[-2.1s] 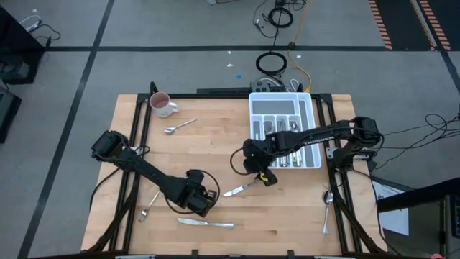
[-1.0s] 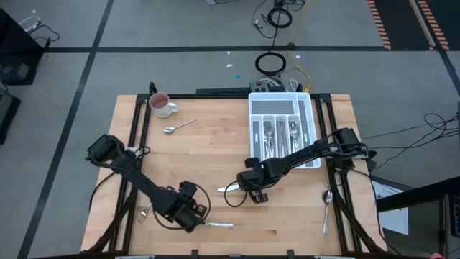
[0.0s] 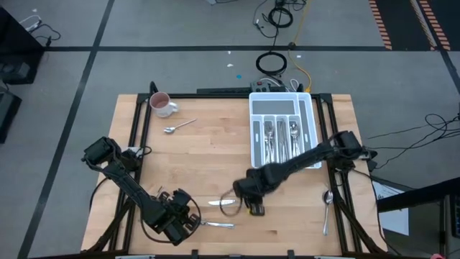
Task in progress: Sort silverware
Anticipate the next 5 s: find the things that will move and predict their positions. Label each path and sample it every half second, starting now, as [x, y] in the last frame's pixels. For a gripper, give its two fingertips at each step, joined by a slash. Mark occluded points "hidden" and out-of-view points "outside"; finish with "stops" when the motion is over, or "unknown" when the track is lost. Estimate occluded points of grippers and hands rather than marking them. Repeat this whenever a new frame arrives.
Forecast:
silver table knife: [235, 201] [235, 201] [235, 201] [237, 194] [244, 178] [271, 127] [280, 135] [281, 139] [282, 142] stops
robot's left gripper: [188, 208]/[188, 208] [189, 207]/[189, 207] [188, 206]/[188, 206] [190, 205]/[190, 205] [190, 205]/[190, 205] [190, 204]/[190, 204] [190, 201]/[190, 201] [190, 200]/[190, 200] [181, 199]/[183, 201] [151, 209]/[155, 211] [157, 199]/[160, 200]
robot's right gripper: [249, 200]/[249, 196] [243, 207]/[242, 197] [245, 203]/[245, 201] [244, 198]/[244, 198] [251, 183]/[251, 183] [272, 138]/[272, 138] [283, 140]/[283, 140] [282, 145]/[282, 145] [275, 147]/[283, 144] [273, 140]/[282, 136] [271, 137]/[280, 132]

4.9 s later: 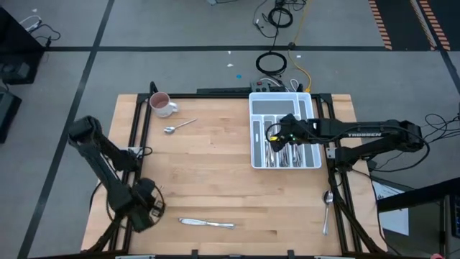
robot's left gripper: [147, 201]/[150, 203] [159, 142]/[162, 140] [173, 125]/[176, 123] [166, 135]/[169, 133] [162, 129]/[166, 127] [163, 131]/[171, 130] [167, 132]/[176, 131] [167, 130]/[175, 129] [171, 133]/[179, 132] [177, 127]/[185, 125] [166, 132]/[174, 131]

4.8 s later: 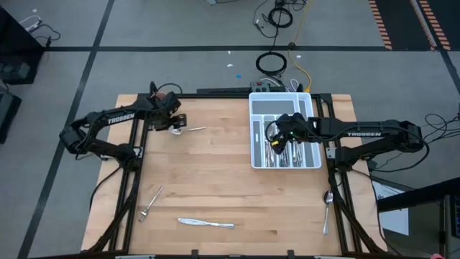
small silver spoon: [188, 130] [188, 130] [192, 128] [210, 126] [229, 124] [251, 131] [278, 129] [276, 142] [276, 149] [281, 148] [284, 146]
robot's left gripper: [170, 128]/[178, 127] [171, 133]/[179, 131] [176, 132]/[180, 131] [194, 125]/[195, 125] [213, 122]/[213, 122] [241, 122]/[241, 122] [270, 114]/[270, 114] [268, 122]/[268, 122] [267, 135]/[267, 135] [270, 131]/[270, 131] [274, 130]/[274, 130]
robot's right gripper: [270, 137]/[277, 128] [270, 137]/[277, 128] [270, 138]/[278, 129] [270, 140]/[277, 131] [277, 134]/[282, 125] [294, 125]/[299, 114] [303, 126]/[310, 117] [290, 122]/[296, 112] [275, 135]/[277, 125] [272, 135]/[274, 125] [274, 131]/[274, 129]

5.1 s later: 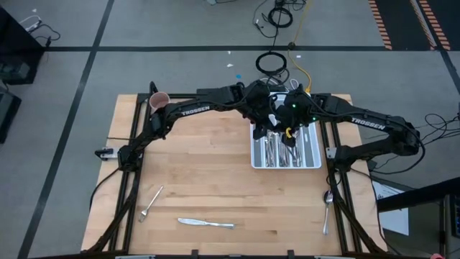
small silver spoon: [285, 146] [287, 145] [295, 144] stops
robot's left gripper: [274, 129]/[274, 129] [272, 127]/[272, 132] [259, 110]/[261, 121] [256, 108]/[258, 119] [253, 110]/[256, 120] [253, 109]/[255, 120] [252, 111]/[255, 122] [249, 116]/[252, 127] stops
robot's right gripper: [274, 130]/[274, 130] [274, 130]/[274, 130] [287, 123]/[287, 123] [295, 124]/[295, 124] [296, 128]/[296, 128] [294, 124]/[299, 122] [317, 136]/[319, 129] [320, 159]/[321, 153] [323, 174]/[326, 168] [316, 182]/[321, 176] [328, 195]/[332, 188]

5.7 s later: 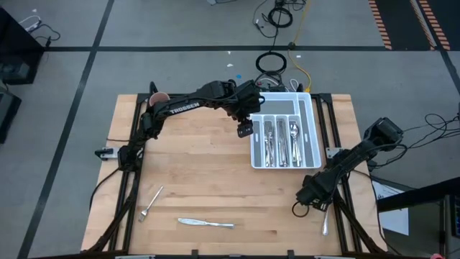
silver spoon: [327, 212] [317, 205] [303, 189] [297, 187] [293, 187] [293, 187] [294, 185] [285, 178] [293, 168] [295, 147] [296, 142]
robot's left gripper: [249, 116]/[252, 127] [249, 116]/[252, 127] [249, 117]/[251, 127] [246, 118]/[246, 129] [243, 115]/[244, 126] [244, 115]/[244, 126] [245, 114]/[245, 125] [246, 113]/[246, 124] [245, 113]/[245, 124] [238, 117]/[238, 128] [235, 119]/[235, 129]
robot's right gripper: [328, 196]/[330, 189] [328, 199]/[328, 199] [320, 197]/[320, 197] [307, 192]/[307, 192] [294, 193]/[299, 193] [308, 195]/[317, 194] [303, 197]/[311, 197] [298, 192]/[299, 192] [298, 187]/[298, 187] [299, 149]/[299, 149] [309, 113]/[309, 113]

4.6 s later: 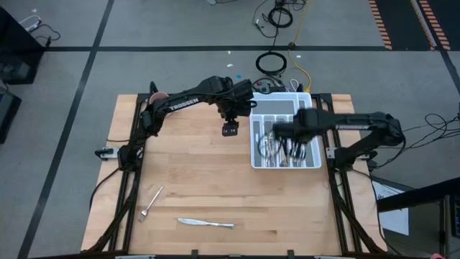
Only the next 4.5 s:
robot's left gripper: [236, 118]/[236, 129] [236, 119]/[236, 129] [237, 118]/[237, 128] [237, 118]/[237, 128] [236, 116]/[236, 127] [228, 124]/[229, 134] [202, 130]/[205, 140] [166, 171]/[176, 175] [155, 194]/[165, 198] [142, 207]/[152, 213]
robot's right gripper: [299, 139]/[299, 139] [310, 112]/[310, 112] [303, 123]/[303, 123] [297, 125]/[297, 125] [295, 127]/[293, 126] [294, 125]/[292, 121] [295, 117]/[296, 112] [297, 115]/[299, 109] [296, 115]/[297, 109] [292, 110]/[294, 105]

